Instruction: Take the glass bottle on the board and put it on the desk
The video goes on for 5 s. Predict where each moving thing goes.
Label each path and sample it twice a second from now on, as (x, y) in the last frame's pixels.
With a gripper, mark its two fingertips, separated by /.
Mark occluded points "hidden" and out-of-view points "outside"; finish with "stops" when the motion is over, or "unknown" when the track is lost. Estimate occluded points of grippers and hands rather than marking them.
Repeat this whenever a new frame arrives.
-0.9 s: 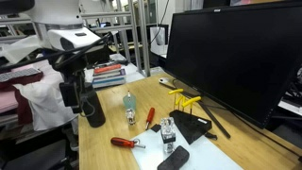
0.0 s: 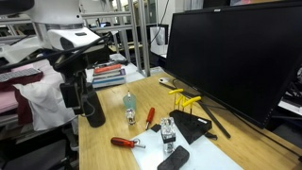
gripper: (80, 113)/(84, 95) (114, 113)/(115, 96) (123, 116)/(124, 100) (123, 115)/(124, 99) (125, 117)/(127, 100) (140, 126)/(141, 109) (152, 134)/(150, 117) (162, 137)/(158, 121) (167, 140)/(164, 123) (167, 140)/(165, 122) (168, 136)/(167, 126)

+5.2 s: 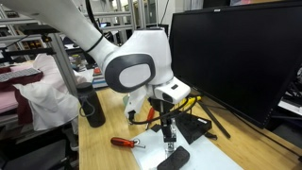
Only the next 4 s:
clear glass bottle with black band: (169, 136) (160, 119) (151, 102) (147, 83) (153, 82) (159, 88) (164, 93) stops
gripper: (168, 136)/(168, 126) (163, 125)/(162, 116) (151, 100)/(148, 94) (147, 78)/(141, 75) (155, 80)/(148, 78) (162, 86)/(155, 85) (167, 90)/(160, 89) (172, 87)/(160, 84) (173, 83)/(159, 81)

